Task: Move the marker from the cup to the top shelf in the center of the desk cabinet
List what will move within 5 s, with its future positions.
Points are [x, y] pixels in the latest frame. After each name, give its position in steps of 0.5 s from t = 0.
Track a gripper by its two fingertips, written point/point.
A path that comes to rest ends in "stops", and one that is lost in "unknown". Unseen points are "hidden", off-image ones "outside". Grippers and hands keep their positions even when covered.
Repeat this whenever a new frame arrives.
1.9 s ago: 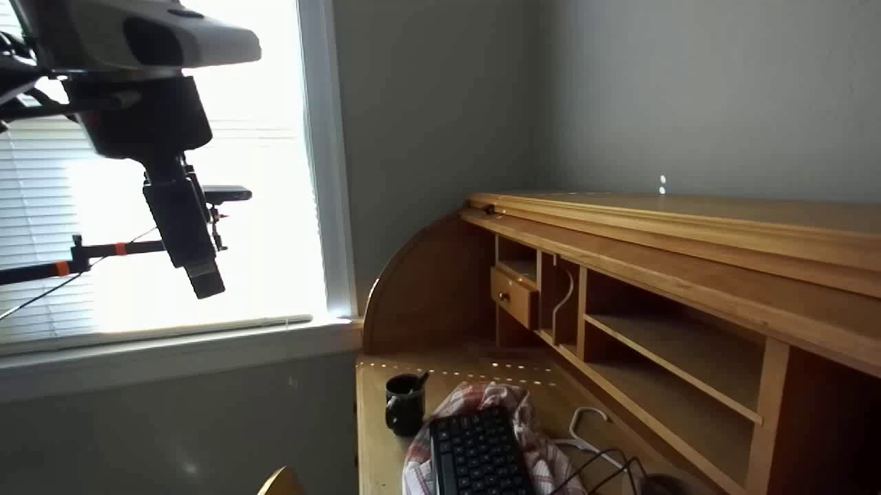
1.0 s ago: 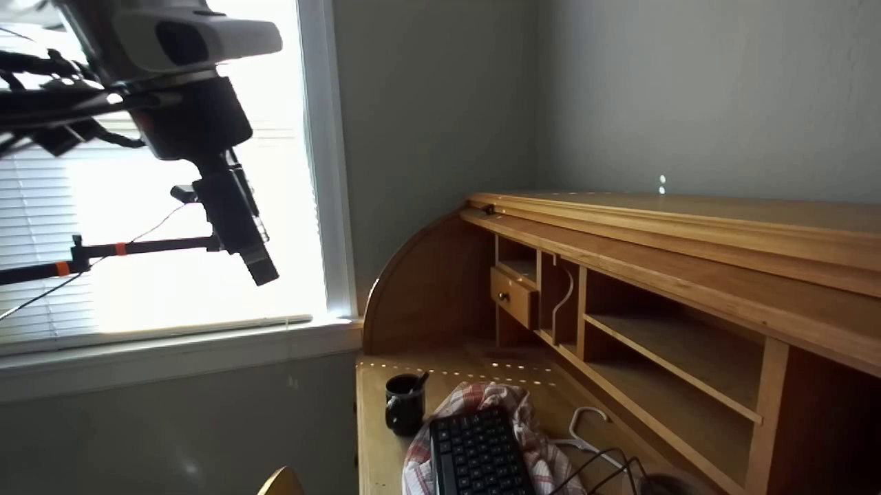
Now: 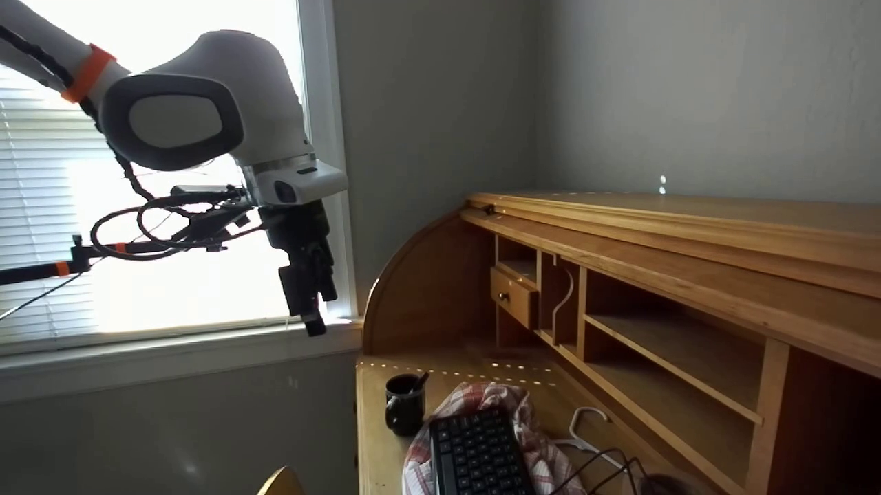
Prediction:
gray marker with black cap: [412, 393] [412, 393] [412, 393] [412, 393] [412, 393] [412, 393] [412, 392] [406, 370] [424, 328] [454, 283] [475, 277]
gripper: [320, 335]/[331, 304] [343, 346]/[349, 313] [377, 358]/[374, 327] [401, 378]/[394, 345] [412, 391]/[403, 360] [422, 390]/[413, 369] [426, 385]/[420, 373] [419, 366]/[417, 361] [426, 290]/[424, 285] [452, 273]/[451, 268] [439, 267]/[439, 261]

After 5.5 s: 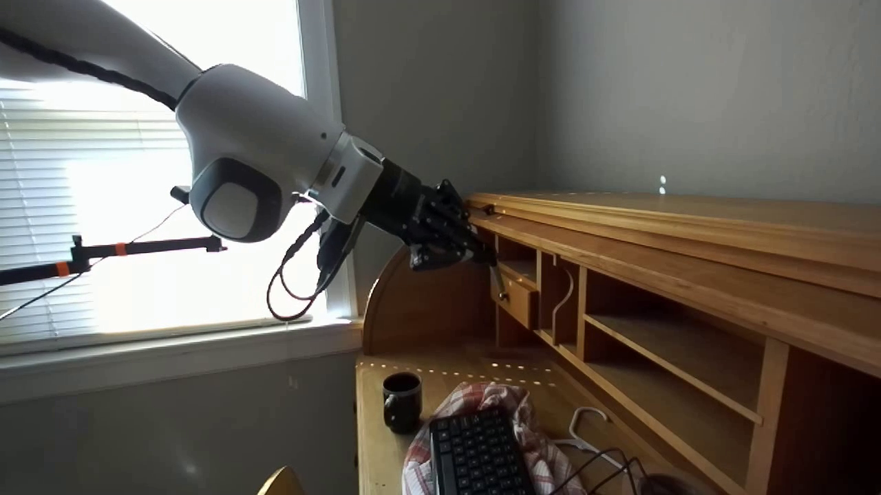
gray marker with black cap: [497, 271] [545, 294] [564, 343] [571, 339] [590, 303] [599, 313] [617, 314] [640, 323] [652, 332] [666, 339] [680, 347]
gripper: [487, 260]/[489, 251] [529, 280]/[530, 270] [542, 329]/[542, 318] [545, 326]/[544, 316] [567, 286]/[565, 278] [573, 304]/[571, 297] [585, 301]/[582, 295] [601, 319]/[598, 313] [609, 333]/[606, 326] [625, 343]/[623, 336] [635, 348]/[633, 340]

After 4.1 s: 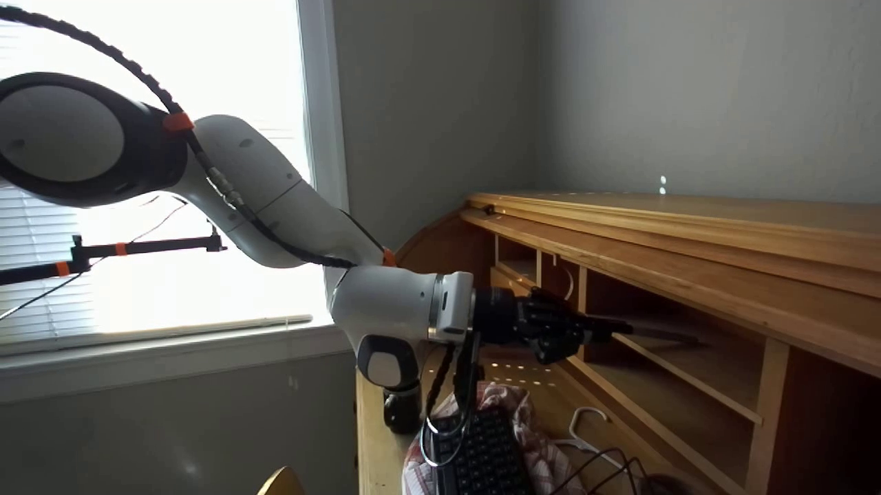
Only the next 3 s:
gray marker with black cap: [654, 333] [668, 340] [681, 348] [691, 354] [697, 360] [695, 366] hidden
gripper: [610, 334]/[607, 328] [627, 344]/[624, 337] [637, 349]/[634, 341] [647, 354]/[645, 346] [636, 361]/[629, 337] [563, 384]/[562, 342] [454, 380]/[473, 348]

